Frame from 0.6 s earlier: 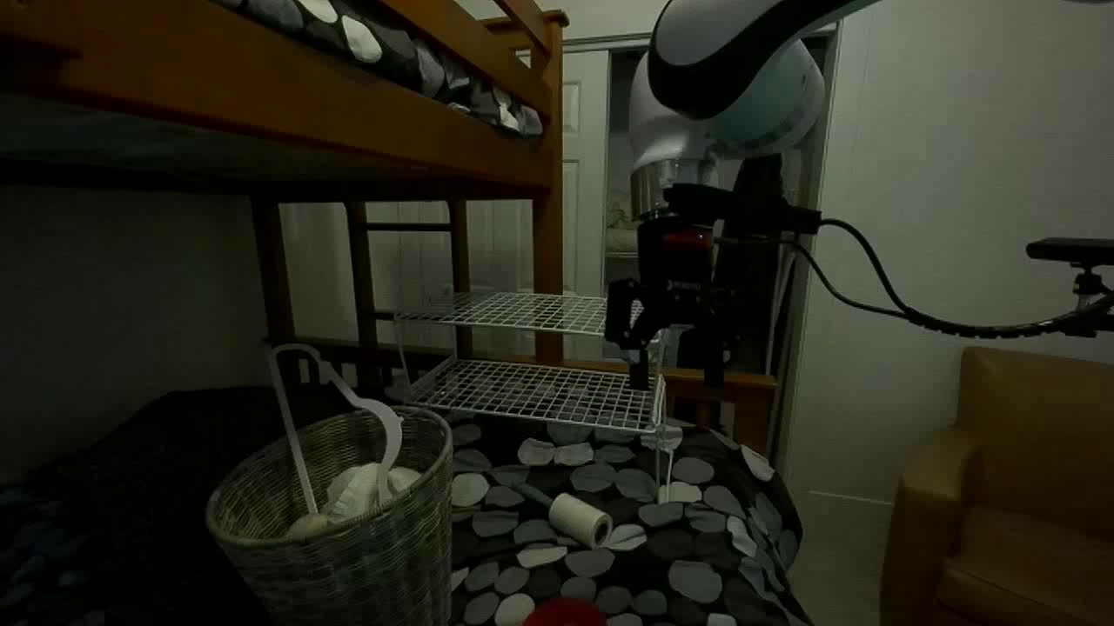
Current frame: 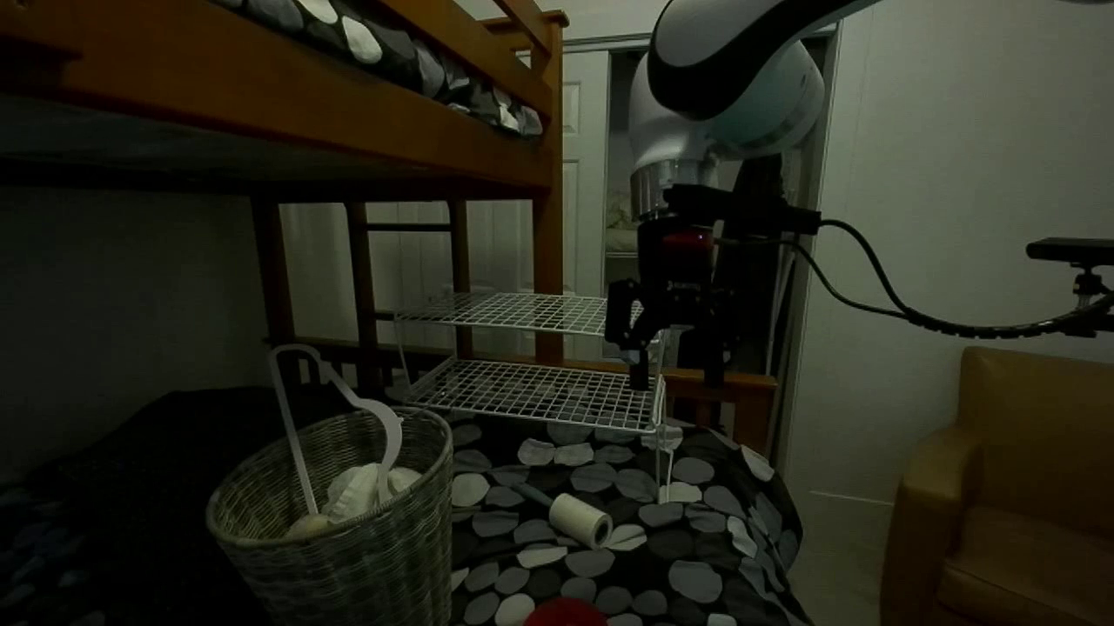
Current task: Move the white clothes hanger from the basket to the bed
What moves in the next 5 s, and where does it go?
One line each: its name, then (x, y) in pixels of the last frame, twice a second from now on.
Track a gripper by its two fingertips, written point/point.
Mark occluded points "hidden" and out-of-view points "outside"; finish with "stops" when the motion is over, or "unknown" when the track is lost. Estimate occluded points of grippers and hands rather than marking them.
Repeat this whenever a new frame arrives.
gripper: (713, 388)/(644, 392) (695, 386)/(635, 383) (704, 380)/(661, 376) (676, 378)/(641, 380) (673, 370)/(655, 384) (700, 347)/(704, 364) (696, 343)/(703, 363) (662, 330)/(680, 357) (591, 323)/(610, 351) (588, 320)/(608, 348) (522, 305)/(541, 339)

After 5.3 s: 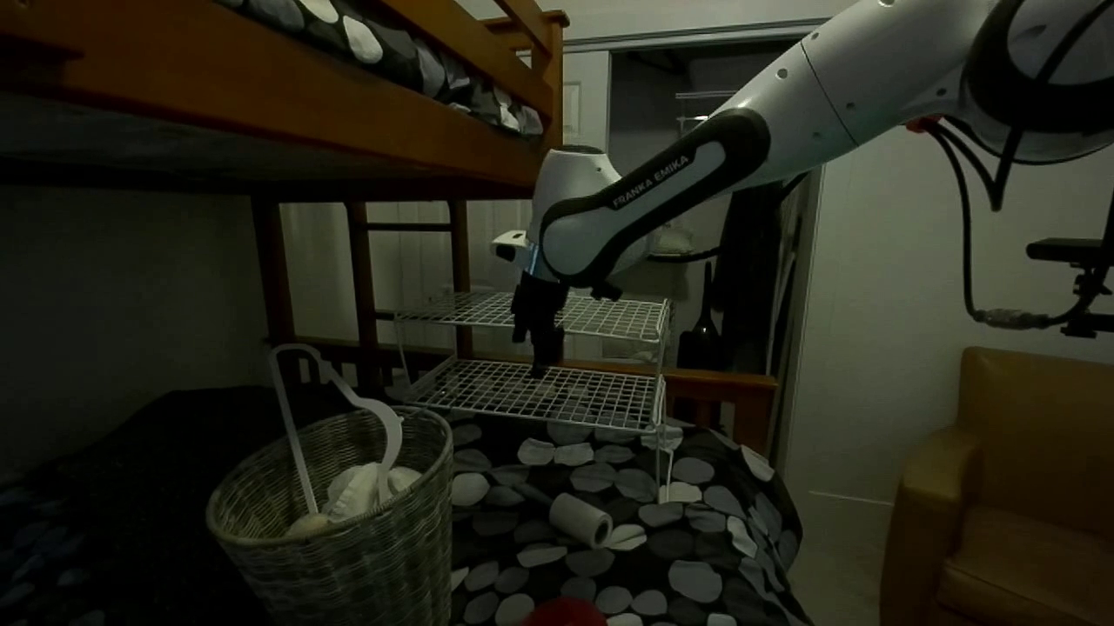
white clothes hanger: (343, 449) (343, 449) (343, 449) (344, 449) (346, 449) (343, 436) (353, 358) (348, 353) (374, 408) (402, 466) (405, 520)
gripper: (519, 344)/(537, 376) (492, 382)/(513, 414) (464, 377)/(482, 409) (444, 391)/(459, 410) (451, 405)/(452, 406) (445, 389)/(446, 390) (454, 324)/(454, 325) (462, 330)/(462, 331) (484, 385)/(485, 386) (515, 415)/(516, 416) (523, 414)/(525, 415)

